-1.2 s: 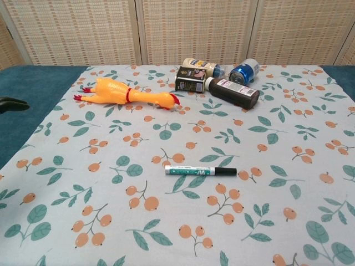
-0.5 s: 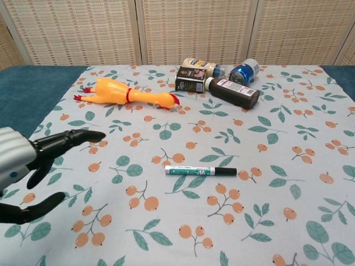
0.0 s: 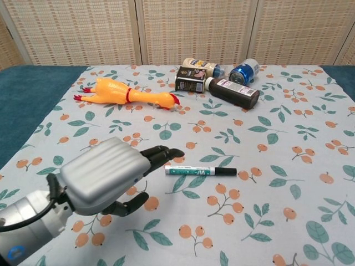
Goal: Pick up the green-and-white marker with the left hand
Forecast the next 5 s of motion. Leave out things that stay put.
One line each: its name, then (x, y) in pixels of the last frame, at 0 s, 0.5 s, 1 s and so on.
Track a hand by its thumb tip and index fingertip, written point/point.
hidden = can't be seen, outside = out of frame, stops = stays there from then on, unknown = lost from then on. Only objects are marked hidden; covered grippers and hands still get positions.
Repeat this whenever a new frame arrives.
green-and-white marker: (193, 171) (193, 171) (193, 171) (193, 172) (193, 174) (194, 170) (203, 168) (206, 172) (210, 176) (212, 178) (207, 173)
black marker cap: (226, 172) (226, 172) (226, 172) (226, 174) (225, 178) (228, 173) (242, 167) (248, 171) (253, 175) (255, 178) (266, 173)
left robot hand: (147, 195)/(144, 174) (165, 187)/(170, 168) (173, 181)/(178, 165) (176, 179)/(181, 166) (177, 177)/(181, 168) (176, 175)/(182, 164) (184, 174)/(192, 163) (187, 178)/(196, 167) (192, 182)/(200, 171) (194, 184)/(201, 173) (189, 179)/(197, 168)
right robot hand: outside outside outside outside outside outside (330, 189)/(302, 146) (277, 185)/(265, 160) (262, 184)/(256, 167) (255, 185)/(253, 172) (266, 180)/(264, 167)

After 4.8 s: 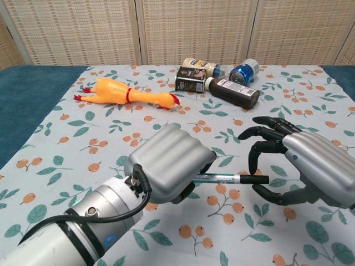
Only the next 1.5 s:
green-and-white marker: (211, 178) (201, 165) (175, 158) (176, 163)
black marker cap: (255, 180) (283, 163) (277, 163) (271, 166)
left robot hand: (194, 184)/(201, 173) (183, 171)/(190, 161) (159, 162)/(165, 154) (161, 167)/(169, 152)
right robot hand: (254, 186)/(252, 173) (284, 170)/(282, 157) (278, 169)/(277, 158) (283, 171)/(270, 127)

